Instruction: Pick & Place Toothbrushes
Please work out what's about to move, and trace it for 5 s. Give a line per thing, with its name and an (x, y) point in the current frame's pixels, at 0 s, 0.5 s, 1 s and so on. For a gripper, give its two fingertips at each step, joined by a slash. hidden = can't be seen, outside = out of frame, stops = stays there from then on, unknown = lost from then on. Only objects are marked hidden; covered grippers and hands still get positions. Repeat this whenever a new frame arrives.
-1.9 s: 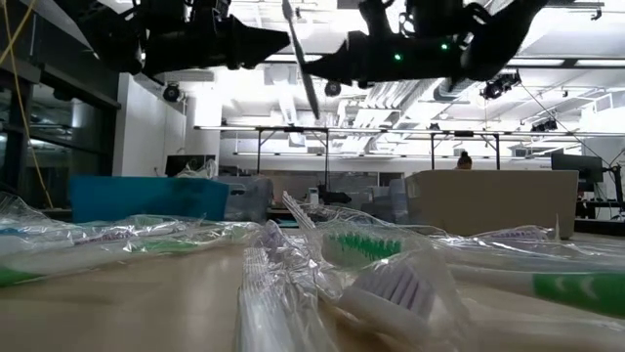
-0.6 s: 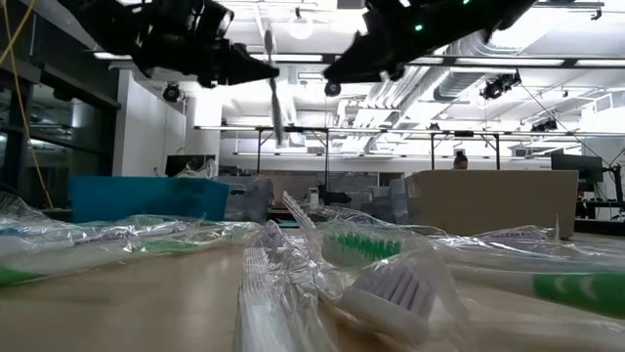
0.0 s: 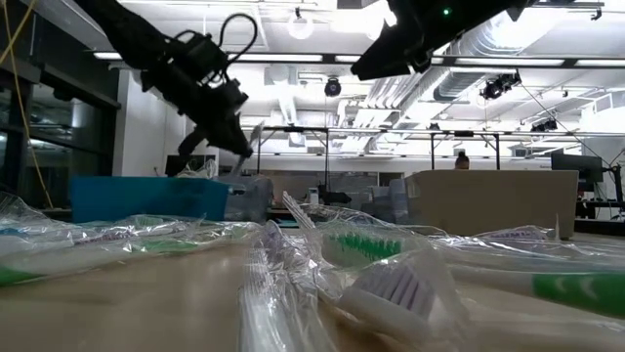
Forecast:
wrapped gray toothbrush: (244, 156) (241, 169) (243, 170) (245, 181) (246, 188) stops
robot's left gripper: (250, 157)/(249, 158) (249, 168)/(240, 177) (249, 136)/(242, 144) (208, 148)/(196, 150) (190, 141)/(178, 139) (191, 166)/(190, 167) (191, 188)/(196, 192) (198, 212)/(206, 217) (178, 234)/(186, 239) (194, 239)/(194, 239) (221, 227)/(218, 231)
robot's right gripper: (352, 73)/(360, 78) (355, 78)/(363, 85) (362, 85)/(369, 91) (371, 96)/(376, 102) (387, 115)/(395, 121) (405, 120)/(410, 126) (450, 118)/(450, 118) (492, 110)/(487, 113) (503, 108)/(495, 112) stops

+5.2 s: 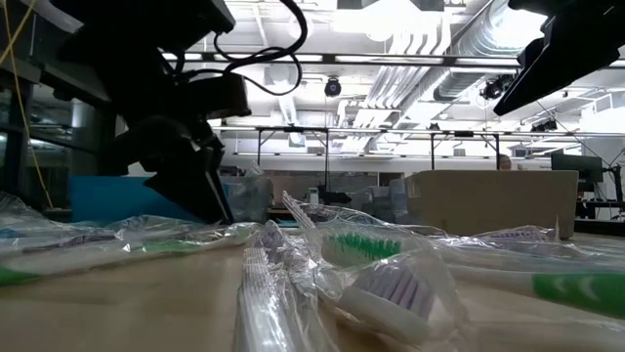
wrapped gray toothbrush: (301, 232) (301, 232) (301, 232) (301, 232) (301, 232) (301, 232) (301, 232) (301, 232) (301, 232) (301, 181) (266, 148)
robot's left gripper: (229, 224)/(225, 228) (226, 227)/(221, 232) (230, 246)/(226, 252) (241, 221)/(241, 221) (268, 117)/(268, 117) (262, 197)/(241, 206) (286, 217)/(264, 230) (283, 239)/(267, 245) (275, 240)/(274, 241) (284, 163)/(284, 163) (252, 139)/(252, 139)
robot's right gripper: (505, 107)/(497, 112) (508, 107)/(499, 113) (507, 106)/(498, 113) (494, 101)/(486, 106) (464, 108)/(464, 110) (466, 115)/(465, 119) (468, 113)/(467, 120) (469, 113)/(467, 120) (468, 112)/(467, 120) (468, 111)/(466, 119) (454, 108)/(454, 113)

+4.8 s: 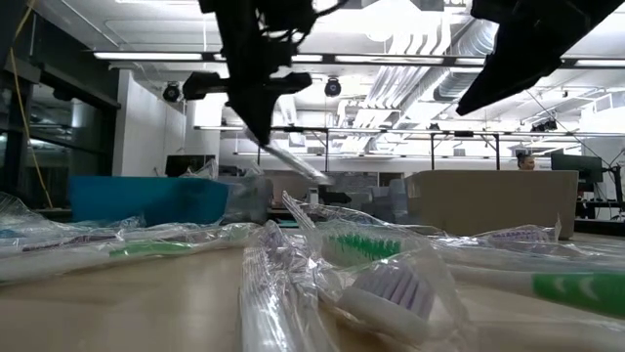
wrapped gray toothbrush: (281, 154) (244, 138) (241, 157) (238, 175) (238, 185) (241, 192) stops
wrapped purple toothbrush: (500, 238) (500, 238) (500, 238) (500, 238) (500, 238) (500, 238) (500, 238) (500, 238) (500, 238) (507, 238) (518, 240)
robot's left gripper: (262, 145)/(262, 145) (234, 136)/(234, 136) (221, 154)/(221, 154) (224, 180)/(224, 180) (232, 180)/(232, 180) (237, 180)/(225, 182) (249, 144)/(239, 146) (239, 122)/(227, 124) (211, 108)/(196, 111) (202, 112)/(186, 116) (201, 112)/(184, 116)
robot's right gripper: (459, 108)/(458, 113) (455, 108)/(455, 113) (445, 102)/(450, 107) (434, 90)/(442, 97) (433, 88)/(442, 96) (434, 89)/(442, 97) (436, 89)/(443, 100) (467, 85)/(464, 108) (507, 153)/(490, 171) (481, 211)/(469, 217) (488, 259)/(479, 253)

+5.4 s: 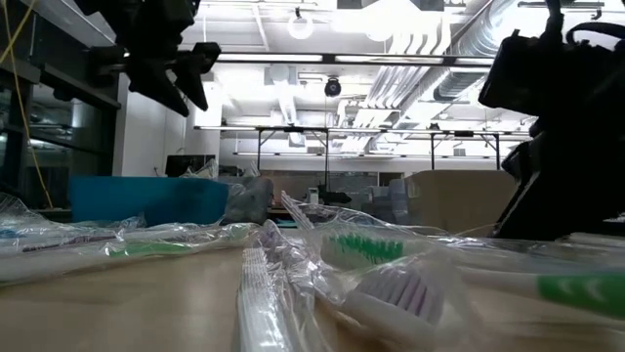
wrapped purple toothbrush: (527, 241) (461, 167) (422, 122) hidden hidden hidden hidden hidden hidden hidden hidden
robot's left gripper: (205, 110)/(188, 115) (220, 104)/(205, 111) (233, 95)/(221, 104) (239, 122)/(233, 131) (240, 130)/(235, 139) (240, 131)/(234, 140) (238, 134)/(232, 142) (234, 140)/(227, 147) (221, 148)/(211, 151) (220, 122)/(205, 126) (219, 114)/(203, 119)
robot's right gripper: (489, 251)/(487, 250) (434, 137)/(435, 139) (459, 120)/(461, 121) (452, 152)/(455, 152) (438, 180)/(441, 181) (435, 171)/(450, 174) (456, 143)/(470, 153) (490, 107)/(508, 129) (481, 53)/(490, 107) (464, 90)/(481, 130) (517, 199)/(527, 205)

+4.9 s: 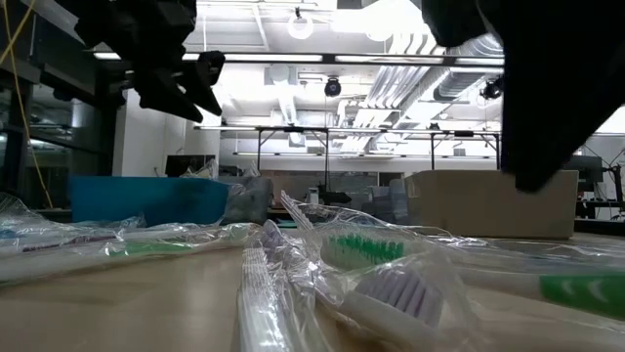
wrapped blue toothbrush: (547, 257) (547, 257) (550, 257) (554, 257) (541, 227) (507, 114) (491, 102) (485, 136) (487, 148) (486, 155) (486, 166)
robot's left gripper: (218, 115)/(202, 120) (220, 113)/(204, 118) (223, 111)/(207, 117) (223, 110)/(207, 117) (231, 112)/(218, 121) (237, 111)/(228, 121) (232, 118)/(225, 125) (218, 140)/(211, 147) (223, 134)/(217, 141) (230, 124)/(225, 132) (231, 121)/(227, 129)
robot's right gripper: (507, 173)/(522, 186) (522, 256)/(524, 244) (529, 287)/(527, 269) (557, 296)/(562, 289) (502, 251)/(504, 251) (477, 108)/(478, 108) (473, 105)/(472, 104) (469, 137)/(469, 137) (468, 154)/(468, 154) (466, 160)/(466, 160) (464, 175)/(464, 176)

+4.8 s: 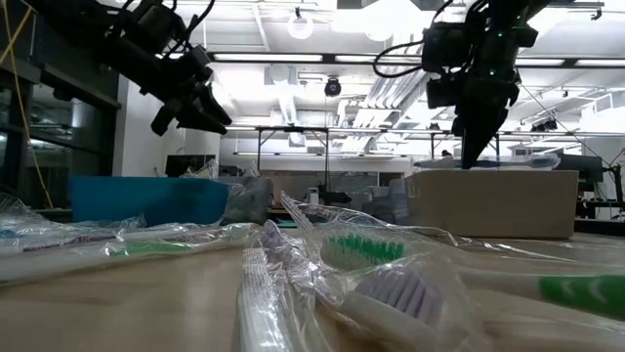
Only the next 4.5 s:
wrapped blue toothbrush: (485, 162) (486, 172) (490, 174) hidden hidden hidden hidden hidden hidden hidden
robot's right gripper: (467, 167)/(467, 168) (465, 180)/(465, 180) (465, 176)/(466, 179) (478, 168)/(482, 176) (485, 143)/(489, 153) (520, 110)/(519, 127) (587, 114)/(563, 142) (600, 107)/(552, 157) (611, 180)/(520, 209) outside/(544, 296)

